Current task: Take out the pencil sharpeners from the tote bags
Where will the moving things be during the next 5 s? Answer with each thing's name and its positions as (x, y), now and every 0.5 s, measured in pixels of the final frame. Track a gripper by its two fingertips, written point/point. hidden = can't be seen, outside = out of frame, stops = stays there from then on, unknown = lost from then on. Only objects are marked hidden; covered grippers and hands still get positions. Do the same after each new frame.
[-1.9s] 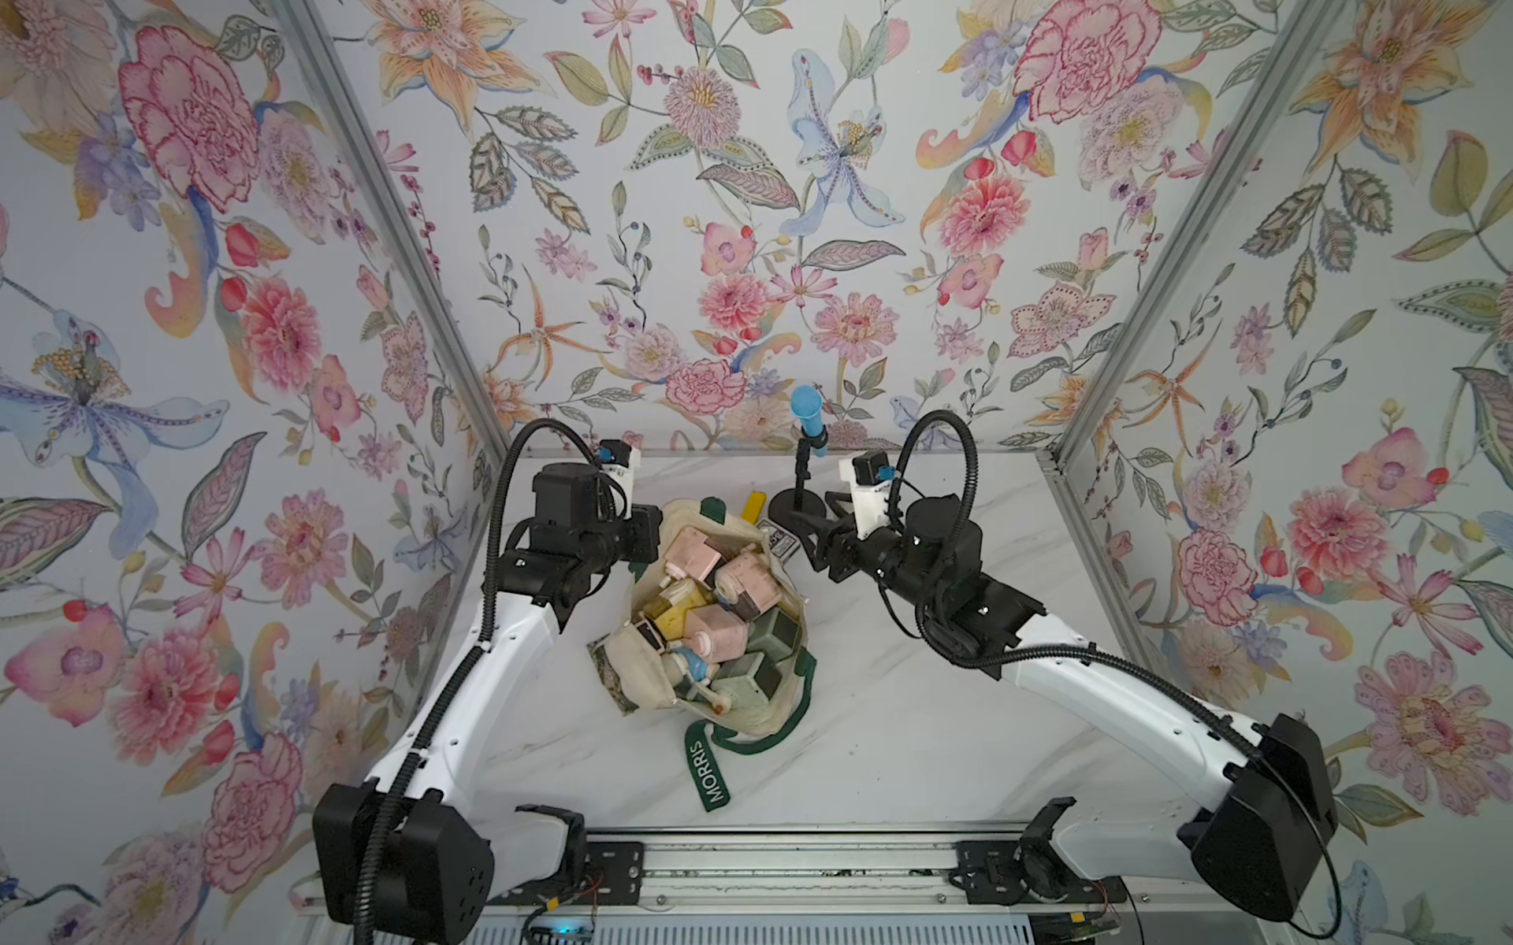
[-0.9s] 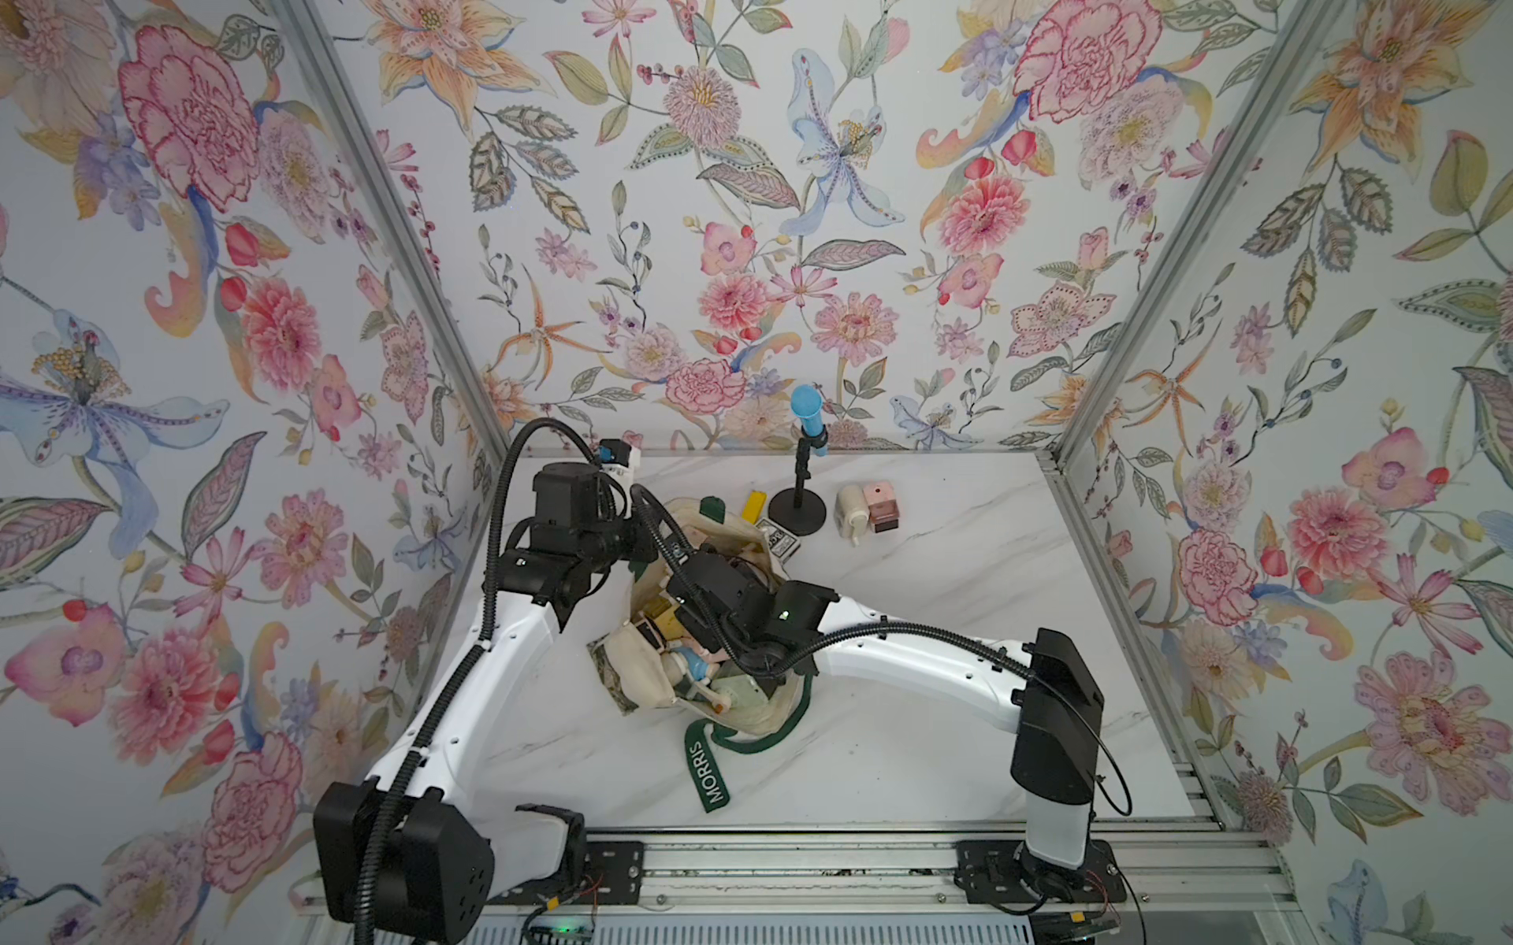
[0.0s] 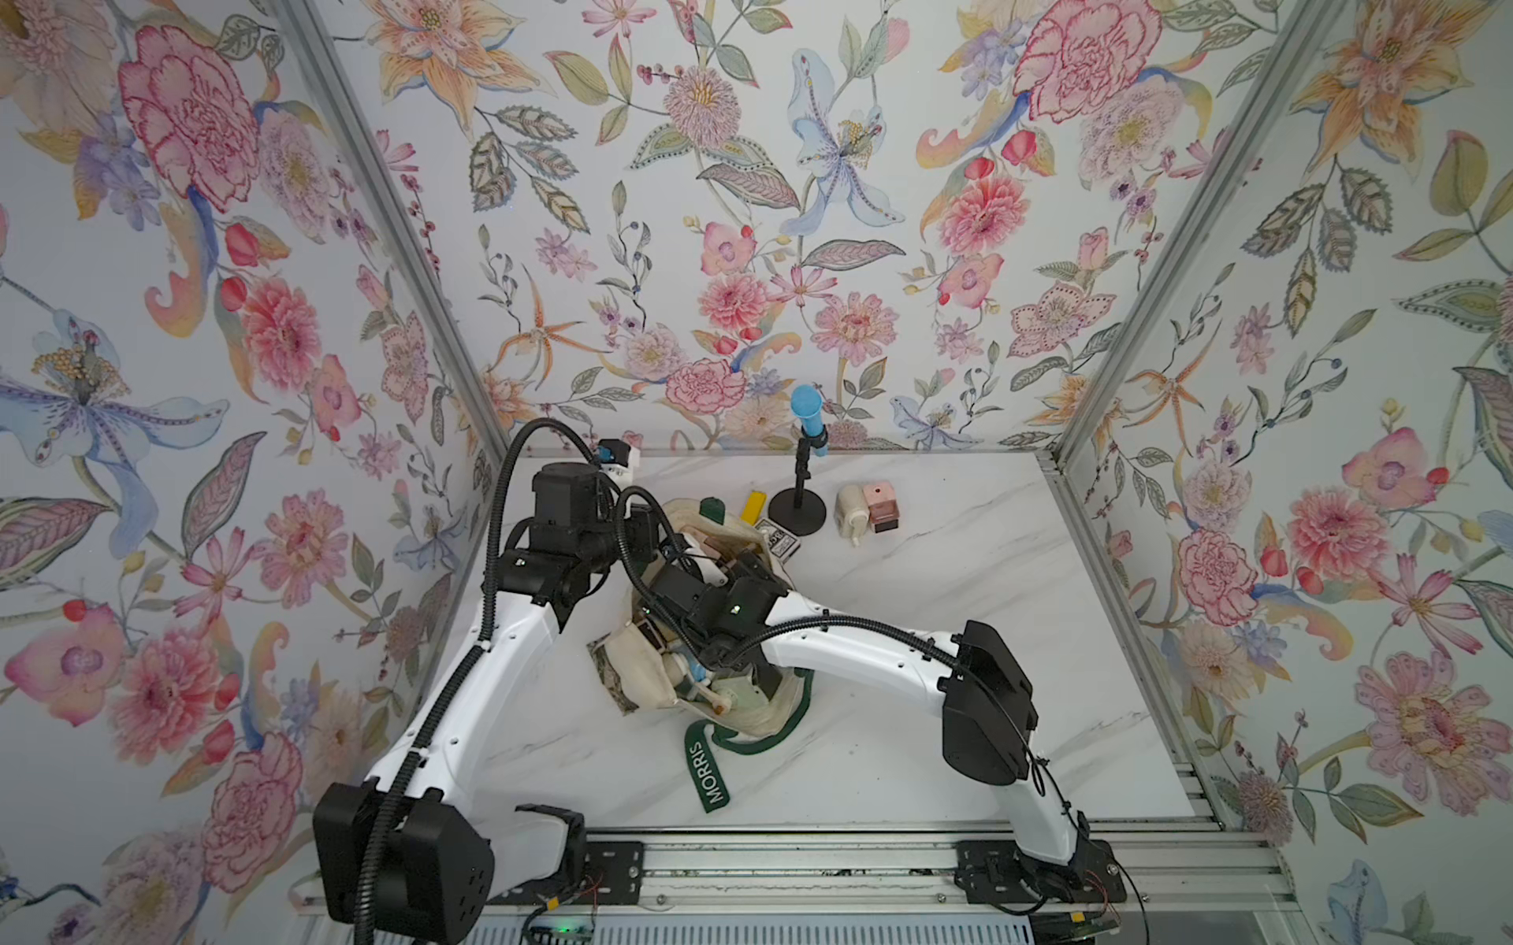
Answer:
rounded pink pencil sharpener: hidden hidden hidden hidden hidden hidden hidden hidden (768, 573) (885, 523) (925, 509)
robot's right gripper: (715, 593)/(753, 559) (720, 587)/(755, 558) (726, 588)/(761, 562) (730, 589)/(768, 563) (721, 593)/(759, 565) (713, 600)/(750, 570) (696, 611)/(730, 578) (703, 631)/(732, 592) (733, 606)/(762, 569) (874, 518)/(913, 507) (896, 512)/(934, 511)

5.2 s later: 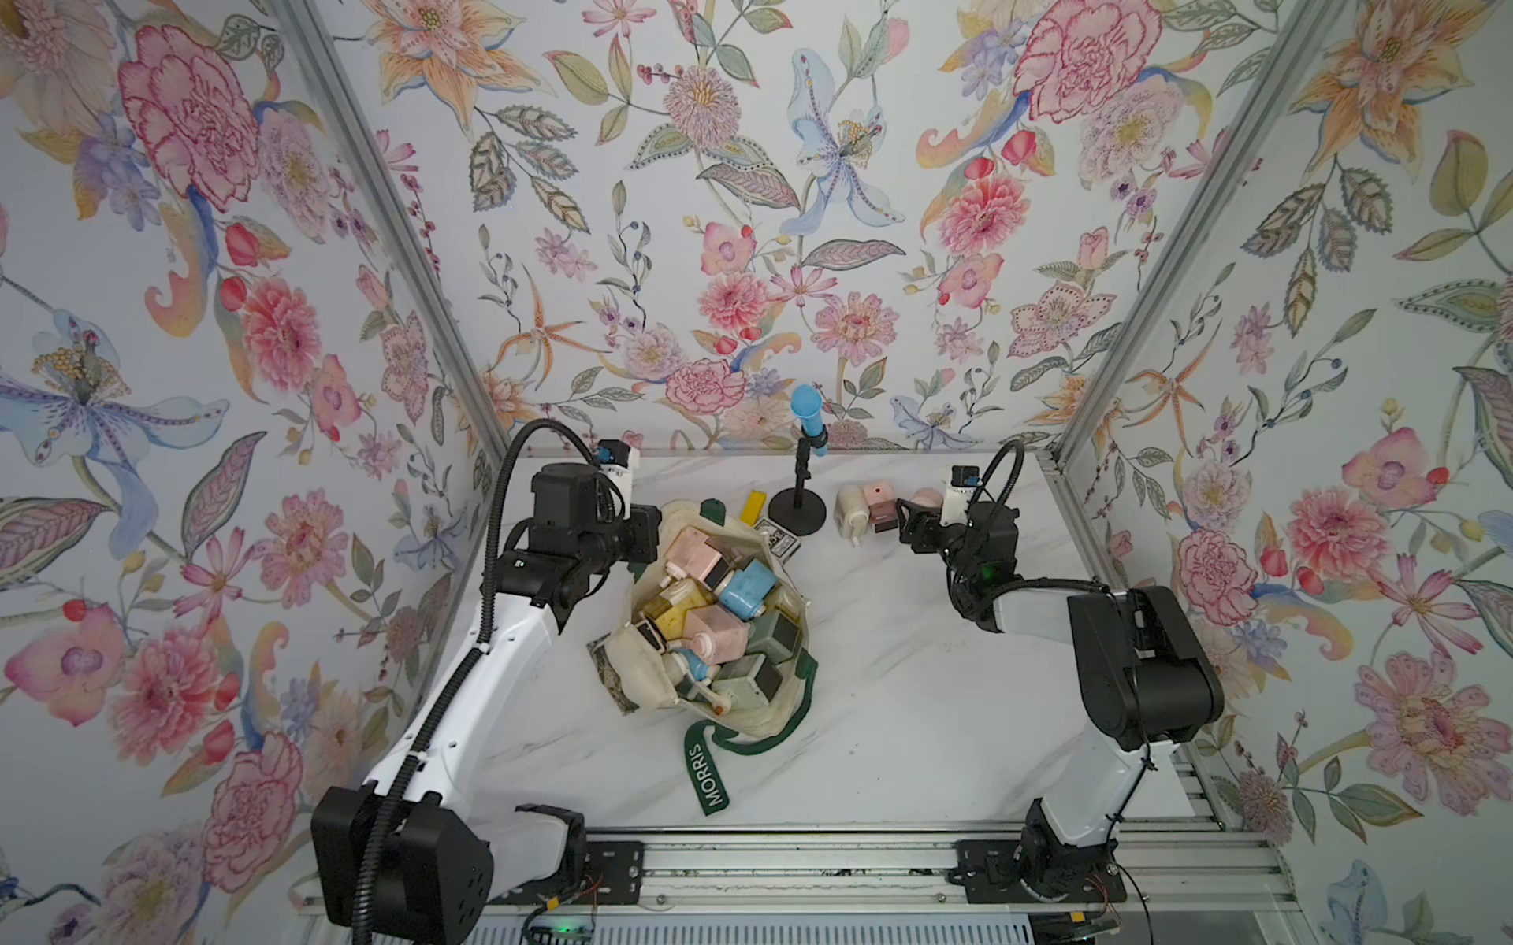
cream pencil sharpener: (851, 510) (851, 510) (851, 510) (851, 510) (851, 510) (851, 510) (846, 510) (830, 522) (835, 546) (835, 546) hidden
robot's right gripper: (898, 503)/(934, 502) (904, 499)/(937, 501) (902, 484)/(933, 486) (898, 480)/(929, 482) (892, 480)/(927, 482) (899, 484)/(932, 489) (896, 479)/(920, 493) (894, 477)/(914, 501) (913, 482)/(936, 508) (894, 460)/(930, 477) (760, 547)/(805, 513)

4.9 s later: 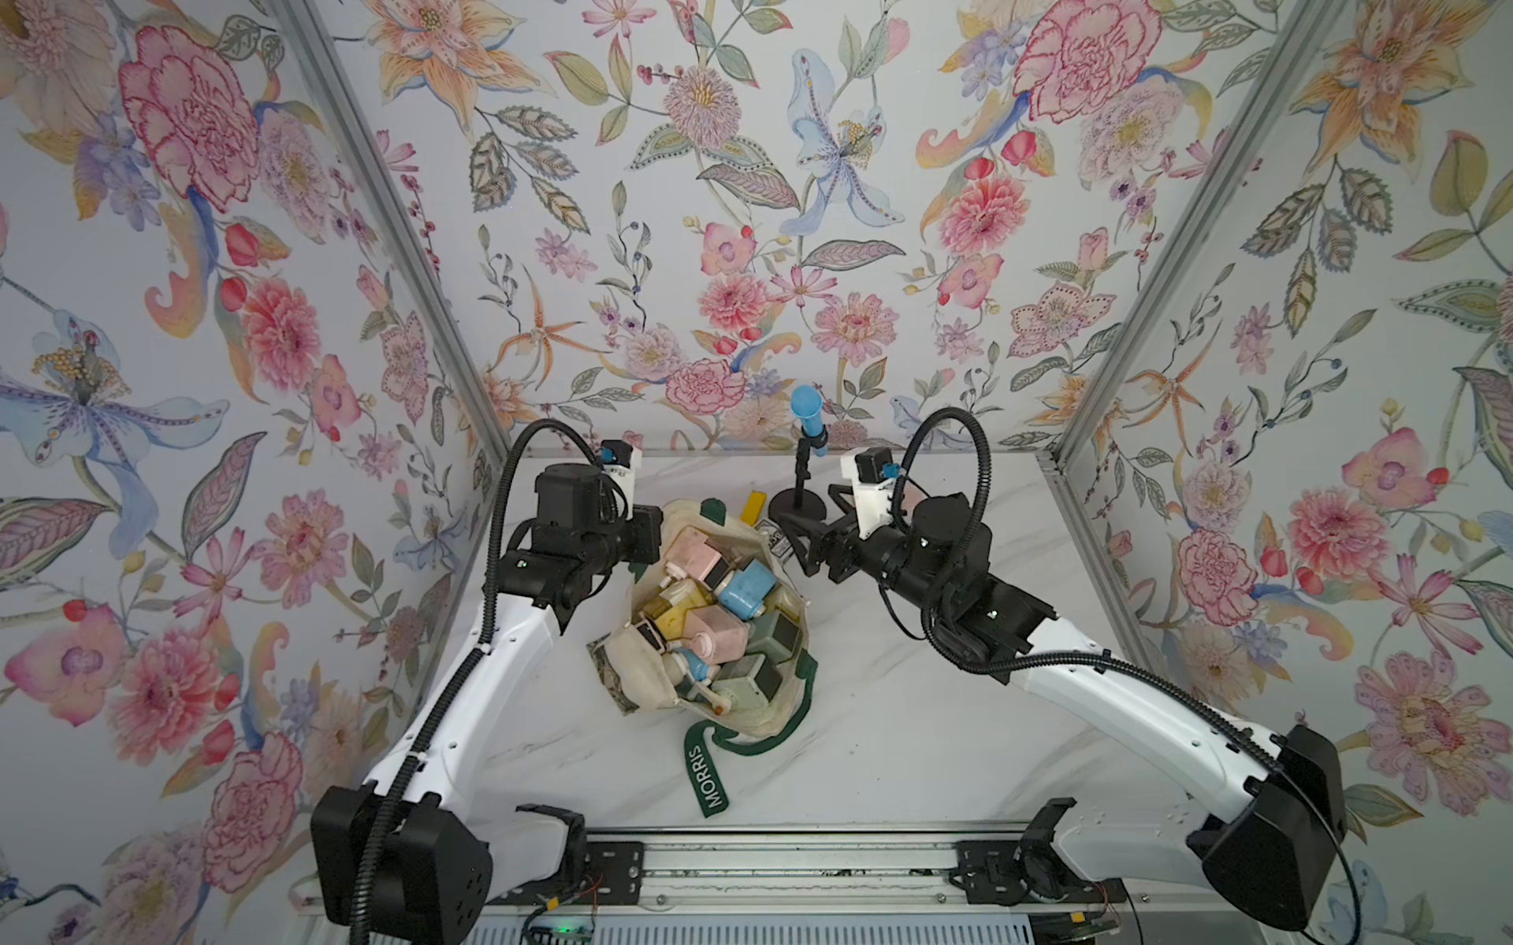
boxy pink pencil sharpener: (695, 558) (697, 560) (692, 556) (687, 552) (686, 550) (684, 550) (682, 550) (681, 550) (691, 566) (766, 529) (861, 483)
robot's right gripper: (782, 515)/(829, 491) (728, 616)/(759, 573) (709, 649)/(742, 597) (684, 590)/(730, 545) (678, 580)/(716, 541) (676, 607)/(710, 565) (670, 578)/(700, 536) (671, 572)/(690, 540) (690, 587)/(710, 554) (726, 577)/(750, 545) (871, 489)/(901, 483)

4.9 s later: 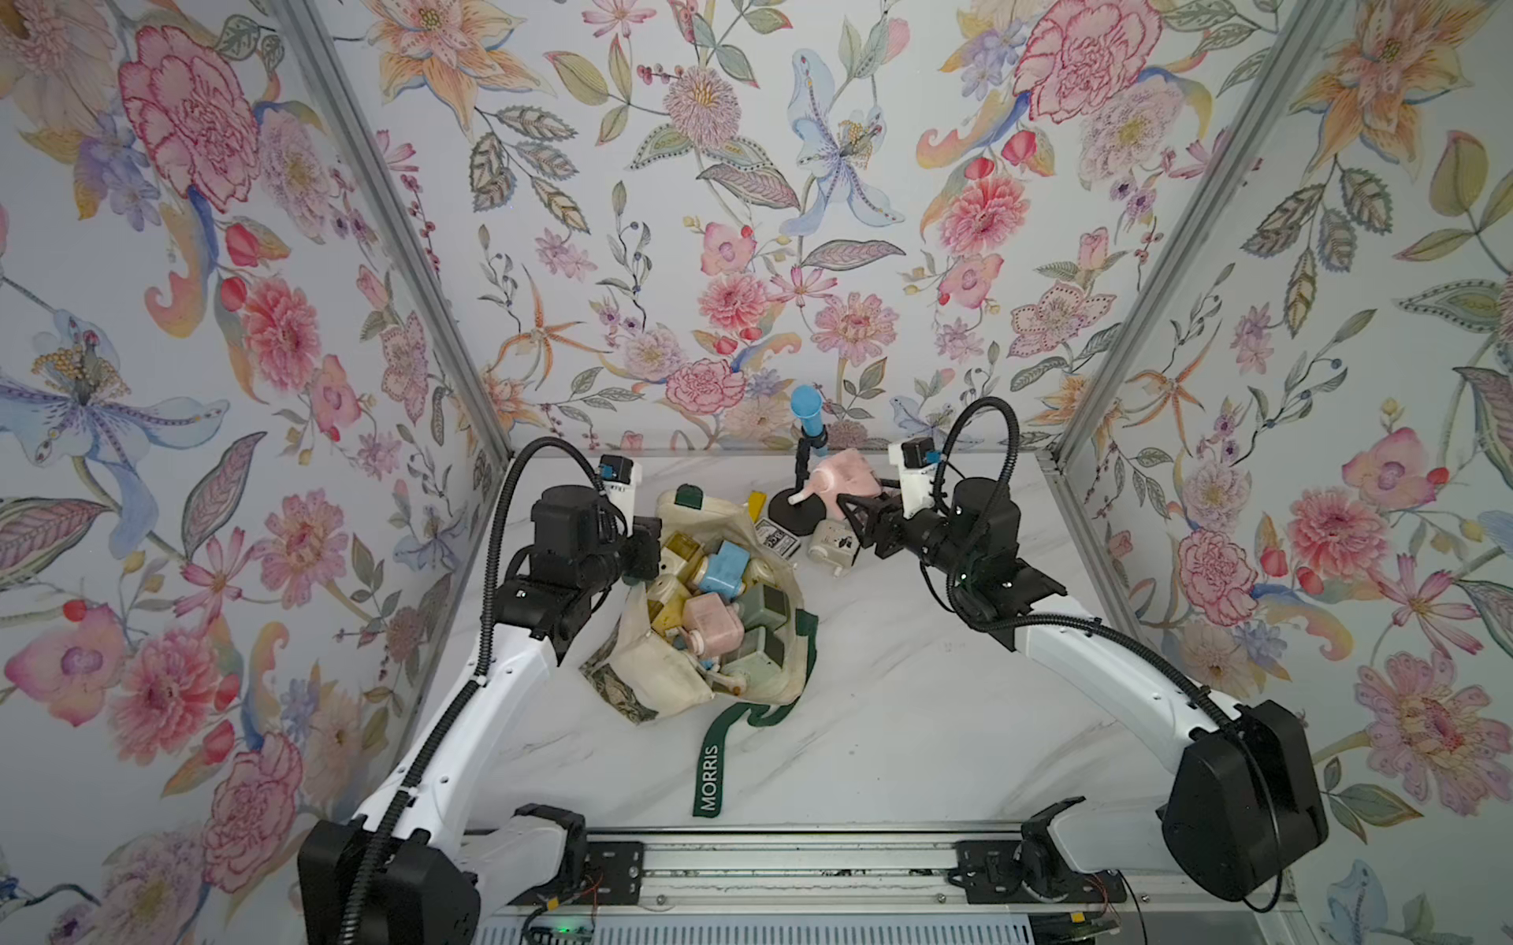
cream tote bag with green straps: (702, 617) (702, 617) (702, 617) (702, 617) (702, 617) (702, 617) (702, 617) (702, 617) (692, 601) (682, 590) (681, 593)
boxy pink pencil sharpener: (844, 482) (930, 489) (959, 494) (945, 500) (936, 505) stops
boxy pink pencil sharpener: (712, 624) (712, 624) (712, 624) (712, 624) (712, 624) (712, 624) (712, 624) (712, 624) (701, 612) (687, 601) (688, 600)
robot's left gripper: (659, 523)/(661, 523) (657, 522)/(658, 523) (656, 522)/(658, 522) (655, 522)/(657, 522) (654, 522)/(656, 522) (654, 522)/(656, 522) (653, 521)/(655, 521) (656, 520)/(658, 520) (661, 497)/(663, 497) (665, 475)/(667, 476) (665, 477)/(667, 477)
robot's right gripper: (837, 499)/(866, 486) (952, 488)/(983, 499) (954, 495)/(985, 507) (941, 505)/(972, 515) (920, 507)/(953, 515) (917, 503)/(963, 514) (847, 487)/(891, 486) (769, 560)/(797, 545) (765, 586)/(766, 585) (734, 616)/(750, 599) (720, 622)/(749, 573)

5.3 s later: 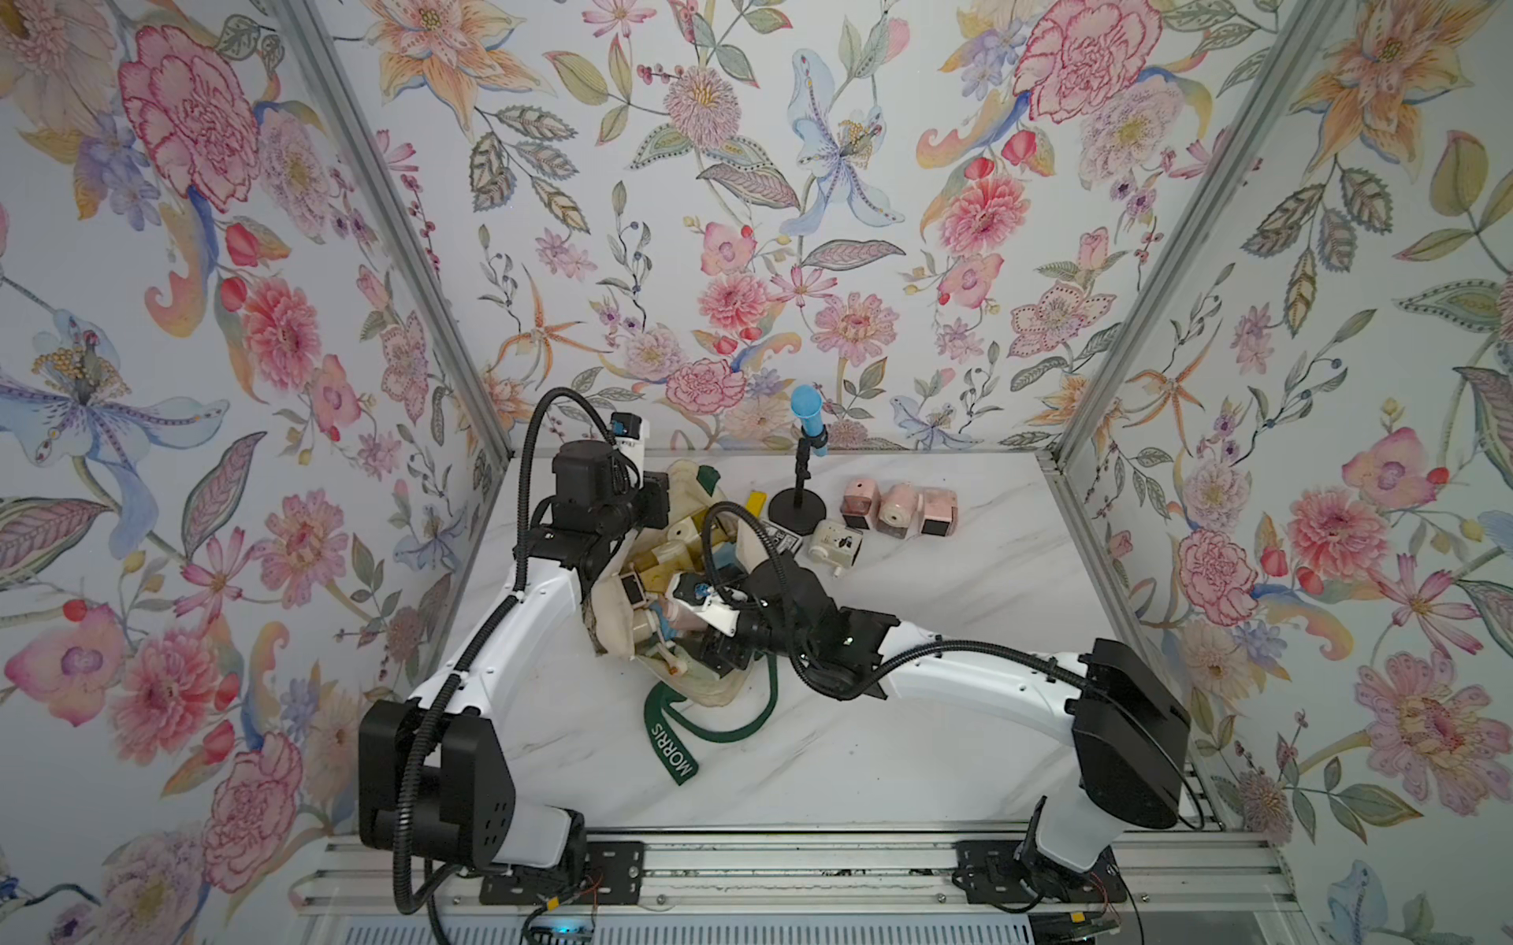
boxy pink pencil sharpener: (688, 600) hidden hidden hidden hidden (690, 569) stops
robot's right gripper: (674, 639)/(697, 584) (669, 638)/(686, 586) (673, 617)/(689, 575) (674, 611)/(698, 566) (667, 609)/(692, 563) (676, 597)/(704, 557) (685, 593)/(719, 551) (694, 592)/(730, 548) (679, 603)/(713, 551) (681, 600)/(717, 550) (667, 599)/(701, 549)

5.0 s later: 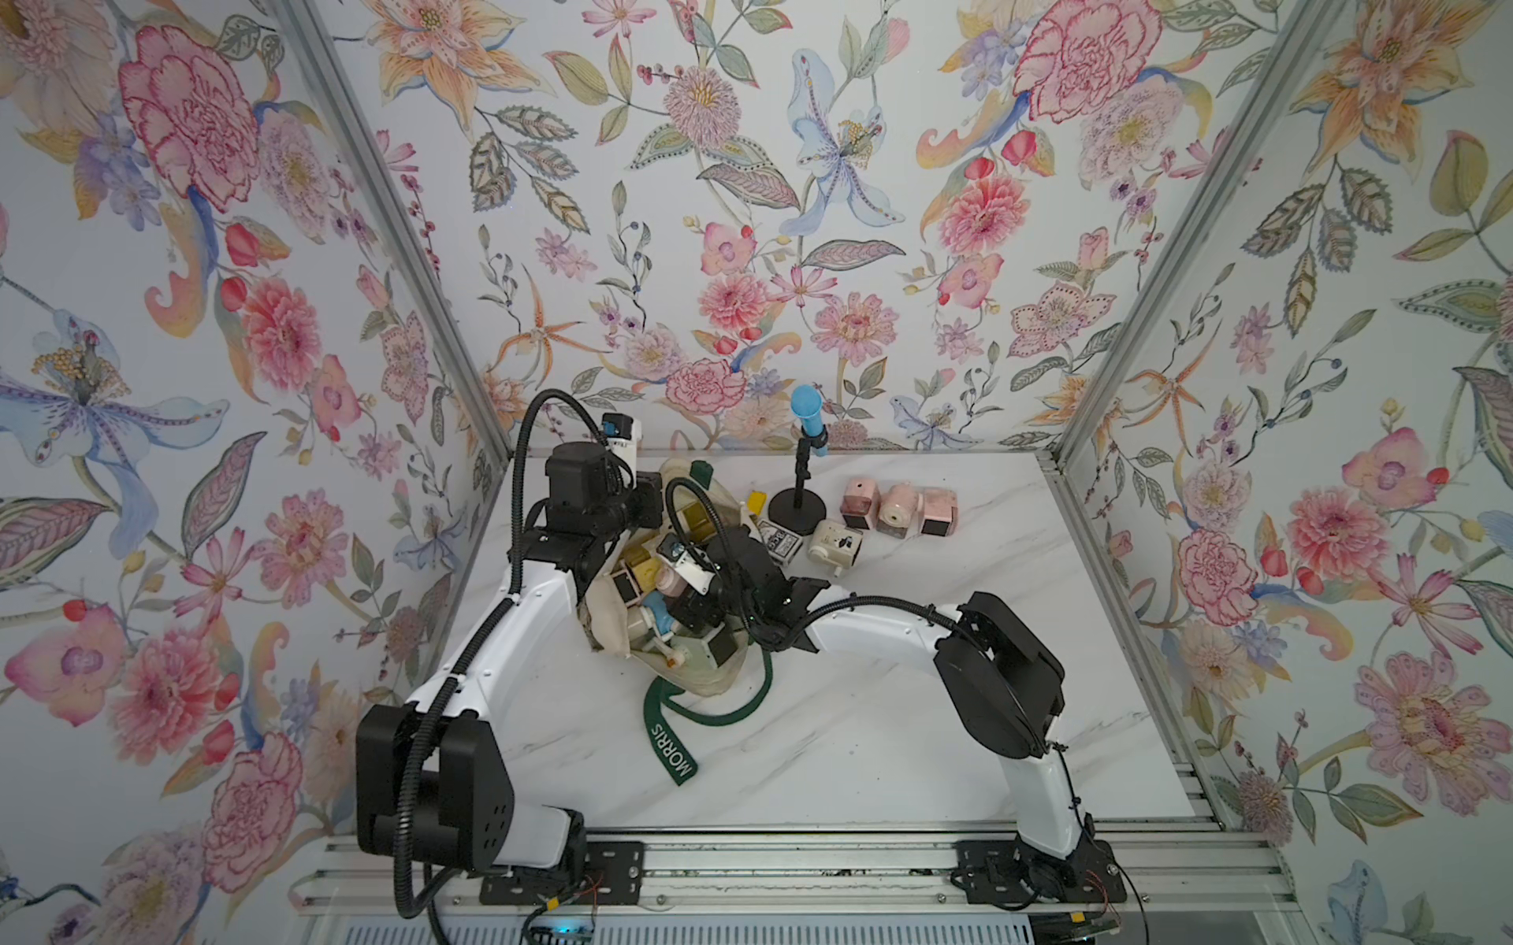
boxy pink pencil sharpener: (683, 579) (693, 581) (703, 583) hidden hidden hidden (973, 520) (966, 526) (972, 525) stops
robot's right gripper: (667, 599)/(701, 549) (665, 595)/(694, 552) (682, 605)/(710, 561) (760, 557)/(795, 521) (929, 489)/(969, 501) (979, 492)/(1016, 514) (969, 508)/(1006, 530) (954, 508)/(1002, 531) (937, 460)/(991, 479) (787, 491)/(850, 476) (675, 611)/(714, 560)

